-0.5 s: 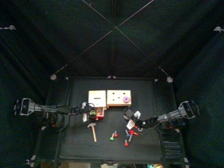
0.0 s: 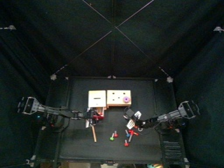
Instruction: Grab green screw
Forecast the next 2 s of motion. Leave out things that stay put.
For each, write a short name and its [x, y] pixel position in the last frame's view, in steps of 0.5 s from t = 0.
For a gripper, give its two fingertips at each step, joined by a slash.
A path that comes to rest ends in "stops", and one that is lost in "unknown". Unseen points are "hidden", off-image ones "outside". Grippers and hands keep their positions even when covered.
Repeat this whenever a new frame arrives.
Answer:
robot's left gripper: [102, 117]/[101, 125] [110, 128]/[106, 136] [112, 136]/[107, 142] [114, 138]/[109, 144] [115, 136]/[110, 143]

